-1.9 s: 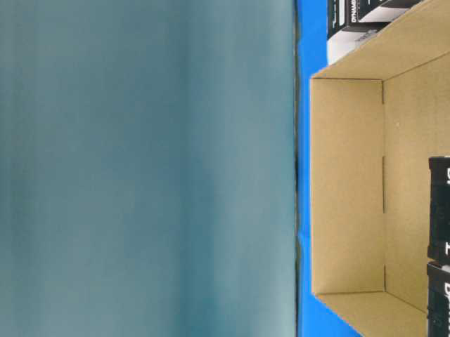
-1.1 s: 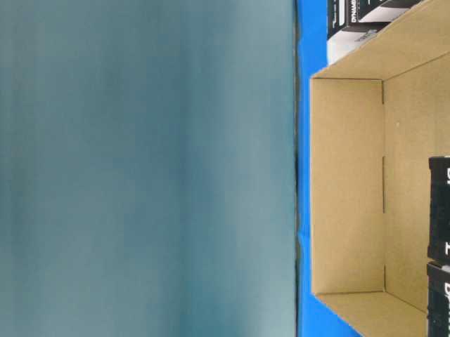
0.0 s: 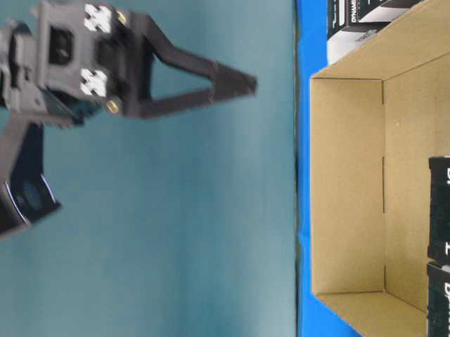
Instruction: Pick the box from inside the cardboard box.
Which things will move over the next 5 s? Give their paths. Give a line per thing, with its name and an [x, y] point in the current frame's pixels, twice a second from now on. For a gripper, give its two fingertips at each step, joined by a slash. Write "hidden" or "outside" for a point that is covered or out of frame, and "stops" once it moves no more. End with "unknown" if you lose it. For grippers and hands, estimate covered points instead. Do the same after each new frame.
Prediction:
small black Dynamixel box: [447, 210] [447, 210] [447, 210] [447, 210] [447, 210] [447, 210] [447, 210] [440, 207] [425, 196] [410, 184] [400, 176]
black robot gripper: [255, 84]/[250, 86] [304, 144]/[299, 144] [318, 172]/[306, 169] [358, 195]/[332, 186] [431, 218]/[391, 203] [449, 228]/[418, 212] [449, 226]/[436, 212] [445, 220]/[427, 209] [422, 208]/[405, 200] [394, 194]/[381, 188] [375, 186]/[364, 181]

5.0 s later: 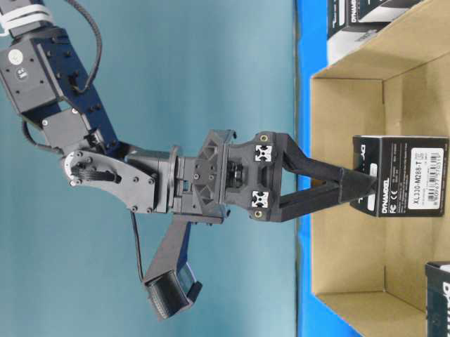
small black Dynamixel box: [400, 176] [400, 176] [400, 176] [400, 176] [400, 176] [400, 176] [400, 176] [400, 176] [400, 176] [399, 176] [325, 168]
black robot gripper: [376, 185]/[366, 181] [269, 199]/[253, 192] [50, 166]/[44, 164] [140, 162]/[134, 161] [231, 158]/[224, 157] [304, 159]/[296, 158] [349, 168]/[338, 165] [377, 173]/[362, 169] [420, 175]/[390, 169] [418, 175]/[394, 170] [330, 167]/[316, 164]

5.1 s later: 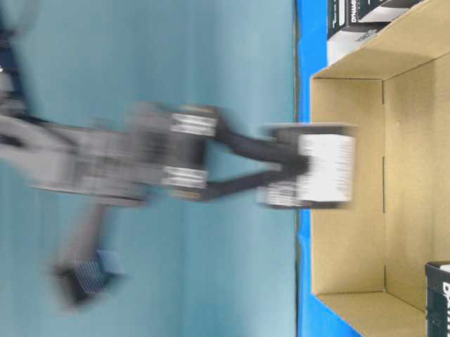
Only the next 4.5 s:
small black Dynamixel box: [307, 166] [50, 117] hidden hidden hidden hidden hidden hidden hidden hidden
black robot gripper: [309, 165]/[297, 162] [51, 115]/[47, 117] outside outside outside outside outside outside outside outside

